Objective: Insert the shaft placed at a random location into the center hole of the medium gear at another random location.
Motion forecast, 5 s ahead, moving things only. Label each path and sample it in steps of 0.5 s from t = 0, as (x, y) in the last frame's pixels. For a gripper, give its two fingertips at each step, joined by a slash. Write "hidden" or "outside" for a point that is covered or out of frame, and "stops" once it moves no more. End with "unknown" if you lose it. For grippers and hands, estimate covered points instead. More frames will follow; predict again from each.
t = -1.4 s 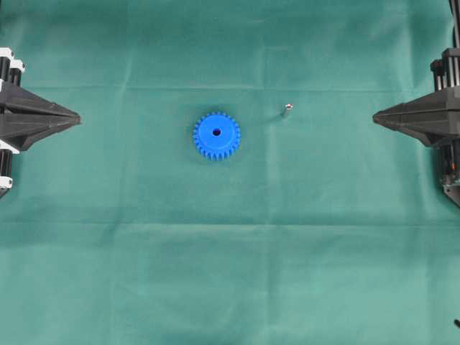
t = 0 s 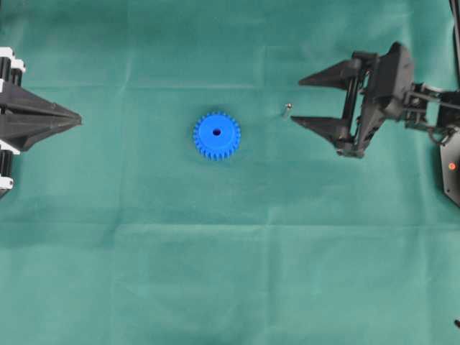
small metal shaft: (287, 111) (287, 111) (287, 111) (284, 106) (283, 99) (260, 109) (233, 118) (215, 124) (215, 127) (216, 130) (216, 131)
right gripper: (298, 83)/(291, 118) (290, 92)/(285, 115) (282, 102)/(280, 113) (280, 97)/(278, 106) (280, 89)/(277, 99) (256, 99)/(254, 109) (228, 108)/(226, 118) (209, 115)/(207, 125) (209, 119)/(207, 128) (210, 123)/(208, 132) (210, 124)/(208, 133)

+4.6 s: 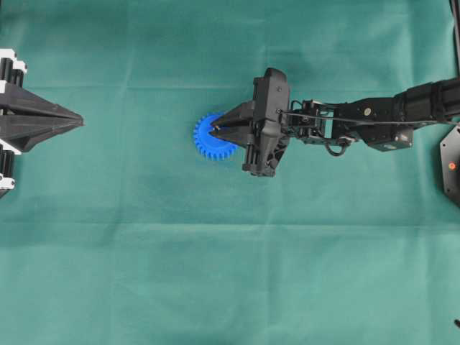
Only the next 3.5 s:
right gripper: (211, 124)/(208, 133) (210, 124)/(208, 133) (211, 111)/(206, 149) (210, 105)/(204, 142) (218, 100)/(211, 137) (261, 93)/(256, 134) (296, 93)/(292, 135) (312, 93)/(307, 135)

